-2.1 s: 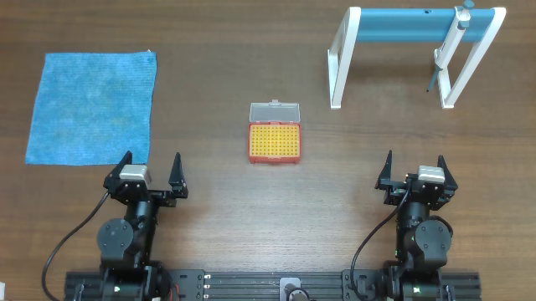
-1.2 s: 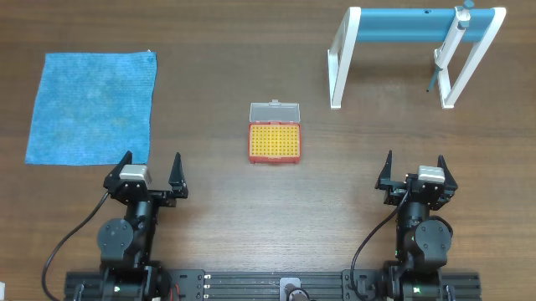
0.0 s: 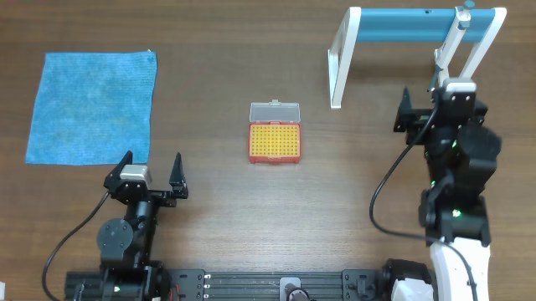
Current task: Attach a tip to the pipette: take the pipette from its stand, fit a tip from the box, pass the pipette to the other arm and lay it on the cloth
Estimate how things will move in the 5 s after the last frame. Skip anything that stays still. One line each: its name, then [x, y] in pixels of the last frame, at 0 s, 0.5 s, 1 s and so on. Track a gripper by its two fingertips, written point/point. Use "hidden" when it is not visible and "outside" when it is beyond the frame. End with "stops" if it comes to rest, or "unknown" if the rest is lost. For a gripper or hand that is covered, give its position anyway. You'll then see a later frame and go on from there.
white and blue pipette: [451, 42] [451, 42] [451, 42] [451, 42] [451, 42] [451, 42] [436, 41] [331, 47] [262, 97] [265, 102] [263, 105]
right gripper: [405, 87]/[471, 87] [430, 69]/[482, 66] [430, 59]/[477, 56] [425, 53]/[468, 51] [428, 50]/[464, 49] [434, 46]/[460, 47] [422, 45]/[442, 47] [311, 62]/[326, 56] [251, 112]/[257, 102] [255, 115]/[261, 106] [254, 118]/[260, 108]

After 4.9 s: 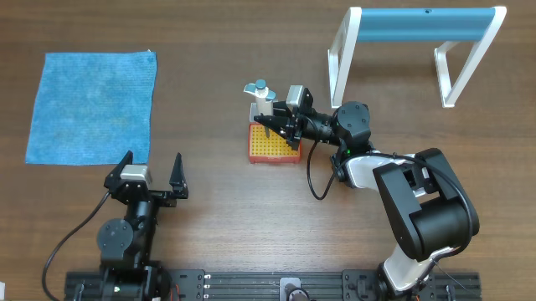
white and blue pipette: [263, 105] [263, 106] [263, 106] [258, 81] [254, 62] [253, 71] [249, 81] [240, 94] [232, 108] [210, 113] [168, 106]
yellow pipette tip: [269, 139] [269, 139] [269, 139] [265, 129] [262, 123] [263, 137] [261, 150] [257, 164] [253, 177] [230, 182] [180, 174]
left gripper: [130, 151]/[178, 153] [130, 151]/[178, 153] [130, 151]/[178, 153] [130, 151]/[178, 153] [133, 150]/[178, 154] [147, 145]/[176, 161] [164, 137]/[182, 157] [187, 124]/[202, 139] [211, 111]/[221, 121] [207, 101]/[216, 106] [164, 94]/[175, 97]
right gripper: [254, 118]/[260, 108] [254, 120]/[260, 110] [254, 120]/[260, 110] [248, 99]/[255, 86] [244, 84]/[250, 70] [243, 93]/[247, 79] [239, 104]/[243, 90] [232, 118]/[237, 104] [225, 132]/[231, 117] [247, 147]/[261, 134] [310, 163]/[346, 156]

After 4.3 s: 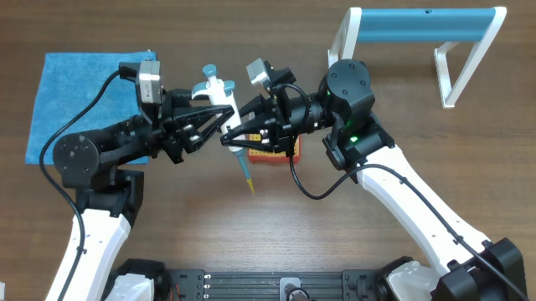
white and blue pipette: [227, 115] [185, 109] [143, 102] [101, 95] [118, 92] [127, 92] [125, 94] stops
yellow pipette tip: [250, 186] [200, 177] [150, 168] [100, 160] [119, 153] [127, 152] [121, 151] [116, 150] stops
left gripper: [224, 104]/[233, 110] [181, 96]/[192, 100] [138, 89]/[150, 91] [95, 82]/[109, 82] [112, 80]/[126, 80] [121, 81]/[134, 81] [116, 83]/[143, 83] outside [0, 113]/[40, 103] [19, 135]/[80, 130] [72, 143]/[135, 142]
right gripper: [221, 140]/[227, 125] [285, 157]/[312, 147] [348, 173]/[397, 169] [412, 189]/[482, 191] [386, 160]/[438, 165] [377, 148]/[421, 154] stops

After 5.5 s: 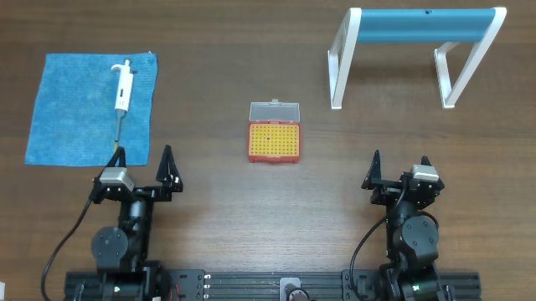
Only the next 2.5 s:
left gripper: [121, 147]/[167, 145] [130, 150]/[177, 152] [131, 149]/[181, 154] stops
right gripper: [377, 150]/[425, 156] [377, 150]/[425, 156] [377, 150]/[425, 156] [390, 150]/[440, 156] [385, 152]/[435, 154] [376, 153]/[426, 151]

